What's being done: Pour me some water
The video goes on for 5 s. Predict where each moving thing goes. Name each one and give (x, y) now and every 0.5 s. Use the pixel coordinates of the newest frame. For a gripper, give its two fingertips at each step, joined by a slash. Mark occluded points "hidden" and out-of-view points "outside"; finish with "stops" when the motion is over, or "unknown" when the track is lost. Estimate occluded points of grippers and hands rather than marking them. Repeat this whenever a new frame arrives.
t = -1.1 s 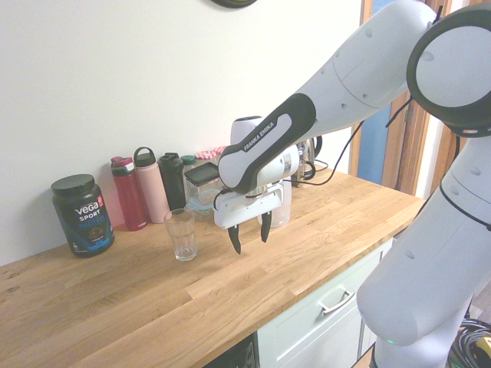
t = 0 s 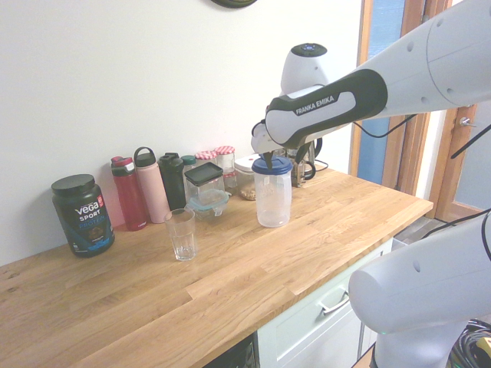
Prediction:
clear plastic pitcher with blue lid: (273, 192) (273, 192) (273, 192) (273, 192) (272, 190) (272, 188) (272, 187) (258, 188) (243, 189) (227, 197) (222, 193)
robot gripper: (271, 171)/(297, 163) (270, 181)/(296, 172) (269, 190)/(295, 181) (269, 195)/(294, 186) (275, 193)/(289, 187) (280, 190)/(287, 186) (285, 185)/(289, 183) (276, 181)/(279, 179) (265, 177)/(268, 174) (241, 179)/(243, 177) (229, 175)/(232, 172)

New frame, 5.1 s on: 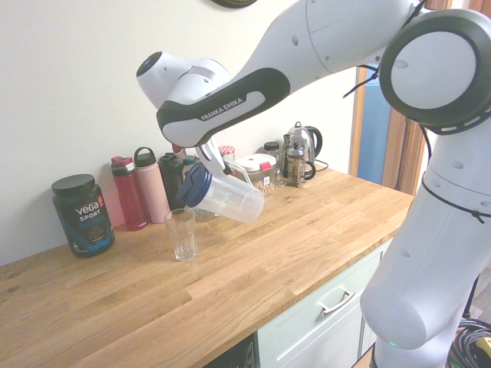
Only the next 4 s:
clear plastic pitcher with blue lid: (222, 192) (220, 195) (225, 178) (239, 162) (266, 164) (279, 169) (283, 175) (284, 182) (285, 189)
robot gripper: (228, 174)/(230, 172) (222, 178)/(225, 176) (232, 161)/(235, 158) (252, 146)/(256, 144) (283, 156)/(287, 154) (293, 169)/(297, 167) (296, 177)/(301, 174) (296, 185)/(304, 181) (296, 192)/(306, 187)

